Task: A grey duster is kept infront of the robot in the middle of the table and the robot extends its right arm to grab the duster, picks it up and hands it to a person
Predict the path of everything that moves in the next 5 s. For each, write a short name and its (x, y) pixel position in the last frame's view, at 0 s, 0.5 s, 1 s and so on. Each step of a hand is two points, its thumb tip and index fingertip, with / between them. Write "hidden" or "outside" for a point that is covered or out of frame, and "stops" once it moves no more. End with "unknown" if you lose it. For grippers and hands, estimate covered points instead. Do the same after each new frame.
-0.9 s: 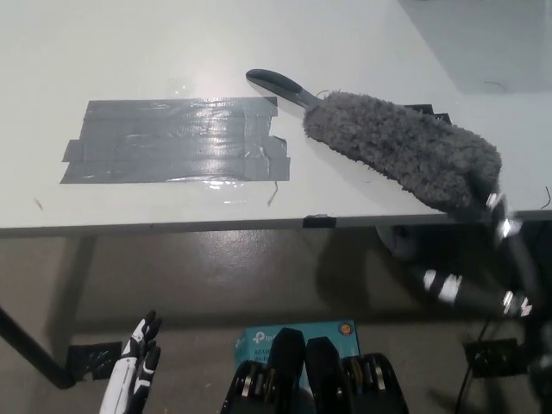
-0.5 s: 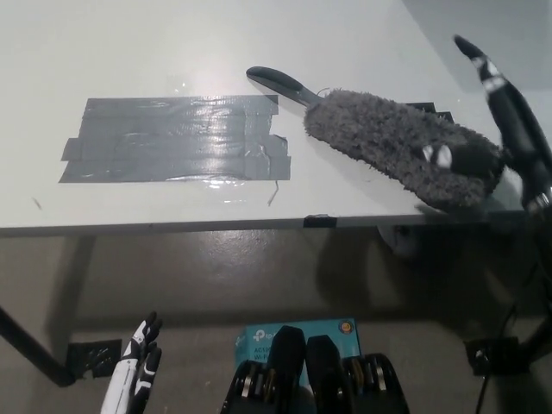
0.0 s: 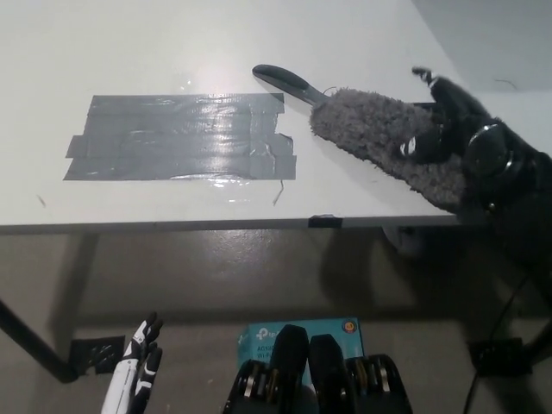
grey fluffy duster: (392, 141) (392, 141) (390, 134) (394, 131) (388, 154) (377, 166) (354, 196) (332, 228) (329, 230) (343, 207) (349, 200)
left robot hand: (159, 349)/(154, 314) (159, 336)/(154, 298) (162, 331)/(158, 292) (169, 327)/(158, 288) (170, 328)/(159, 289) (171, 328)/(159, 290) (172, 328)/(159, 291) (172, 329)/(160, 292) (174, 329)/(160, 292) (175, 329)/(160, 292) (176, 322)/(160, 283)
right robot hand: (393, 152)/(413, 70) (392, 167)/(416, 110) (404, 162)/(423, 114) (412, 157)/(429, 110) (406, 179)/(417, 127) (386, 198)/(400, 154) (359, 229)/(381, 198) (334, 256)/(361, 231) (329, 249)/(354, 224) (342, 221)/(362, 205) (349, 209)/(359, 195)

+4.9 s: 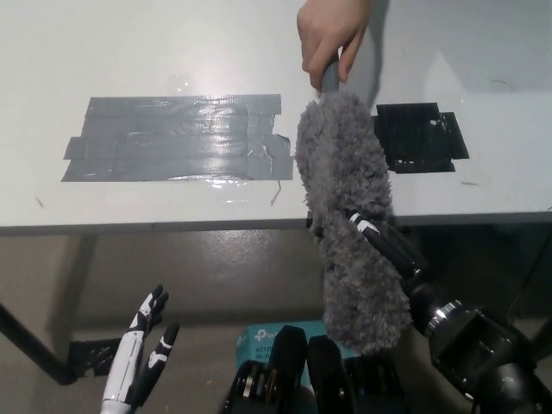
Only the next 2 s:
grey fluffy duster: (348, 204) (351, 185) (316, 34) hidden hidden
left robot hand: (176, 323)/(160, 285) (174, 314)/(159, 273) stops
right robot hand: (348, 212)/(361, 198) (354, 194)/(352, 183) (377, 209)/(345, 194) (414, 245)/(397, 229) (425, 261)/(400, 254)
human hand: (343, 79)/(317, 88) (350, 62)/(323, 71) outside outside outside

